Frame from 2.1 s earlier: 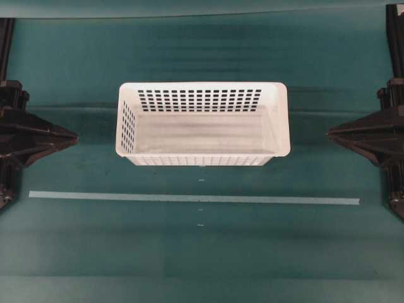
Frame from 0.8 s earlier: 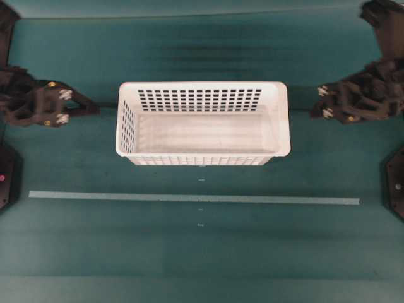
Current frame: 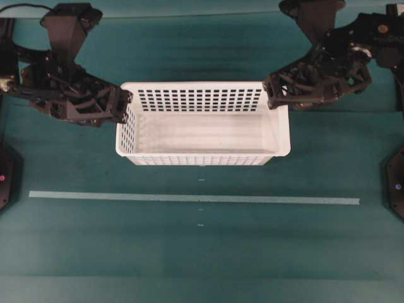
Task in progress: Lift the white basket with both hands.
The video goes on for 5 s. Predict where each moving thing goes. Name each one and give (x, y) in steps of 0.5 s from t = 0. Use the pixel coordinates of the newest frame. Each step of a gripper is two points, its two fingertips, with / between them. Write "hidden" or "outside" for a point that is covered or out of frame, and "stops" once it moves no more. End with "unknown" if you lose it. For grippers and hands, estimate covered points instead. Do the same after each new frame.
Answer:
white plastic basket: (203, 123) (203, 123) (203, 123) (203, 123) (203, 123) (205, 124) (204, 123) (202, 123) (203, 131) (202, 149) (200, 167)
robot's left gripper: (124, 114)/(124, 114) (118, 112)/(131, 113) (105, 119)/(145, 122) (120, 122)/(159, 123) (130, 123)/(164, 124) (145, 125)/(147, 125) (145, 124)/(146, 124) (141, 122)/(143, 122) (141, 131)/(143, 131) (135, 157)/(137, 157) (134, 174)/(136, 174)
robot's right gripper: (290, 103)/(293, 103) (264, 107)/(305, 102) (261, 114)/(303, 110) (254, 120)/(294, 120) (255, 122)/(290, 123) (270, 123)/(276, 123) (268, 122)/(275, 123) (266, 121)/(273, 122) (268, 132)/(275, 132) (264, 157)/(271, 157) (264, 173)/(271, 174)

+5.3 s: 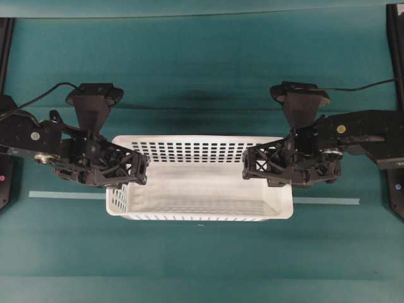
white plastic basket: (199, 178) (200, 181) (201, 184) stops
robot's left gripper: (136, 179)/(137, 180) (138, 186)/(139, 186) (135, 187)/(137, 187) (136, 189)/(142, 189) (120, 187)/(155, 192) (119, 178)/(150, 190) (88, 160)/(108, 169) (60, 141)/(64, 152) (49, 128)/(44, 155) (38, 115)/(27, 158) (36, 112)/(21, 159)
robot's right gripper: (265, 180)/(272, 180) (267, 185)/(274, 185) (264, 187)/(271, 187) (265, 187)/(272, 187) (247, 189)/(286, 188) (262, 176)/(303, 175) (274, 150)/(302, 146) (301, 140)/(314, 120) (323, 145)/(325, 104) (356, 144)/(353, 94) (363, 145)/(359, 95)

